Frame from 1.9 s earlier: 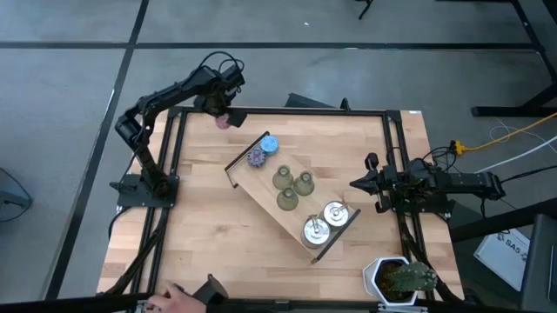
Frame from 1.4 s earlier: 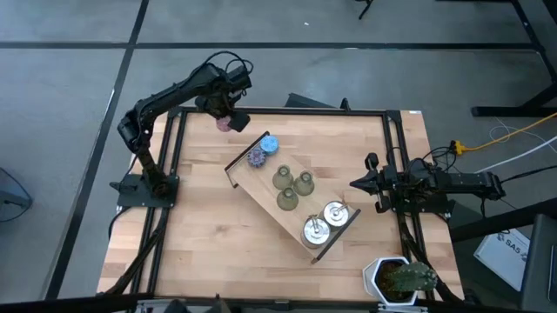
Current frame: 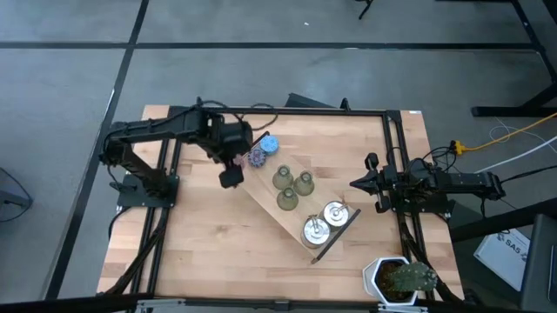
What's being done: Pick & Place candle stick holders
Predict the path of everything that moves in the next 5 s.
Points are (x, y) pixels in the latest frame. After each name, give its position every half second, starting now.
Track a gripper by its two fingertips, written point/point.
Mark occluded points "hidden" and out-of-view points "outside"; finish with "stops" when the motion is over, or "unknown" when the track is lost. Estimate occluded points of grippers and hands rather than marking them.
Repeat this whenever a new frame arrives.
pink candle holder: (235, 157) (240, 169) (240, 176) stops
robot's left gripper: (235, 156)/(239, 174) (236, 165)/(246, 180) (239, 171)/(251, 184) (240, 171)/(252, 184) (240, 169)/(252, 182) (242, 170)/(254, 182) (242, 169)/(254, 182) (242, 168)/(255, 182) (242, 169)/(255, 183) (239, 164)/(252, 179) (250, 173)/(258, 185)

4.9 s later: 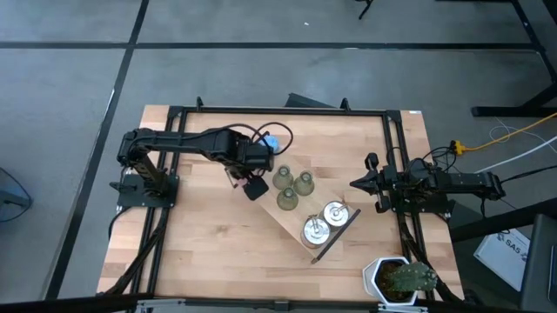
robot's left gripper: (246, 171)/(255, 185) (256, 179)/(259, 187) (256, 185)/(257, 187) (252, 189)/(252, 189) (252, 185)/(252, 185) (249, 180)/(249, 180) (249, 181)/(249, 181) (247, 173)/(247, 173) (231, 171)/(231, 171) (214, 175)/(214, 175) (222, 181)/(222, 181)

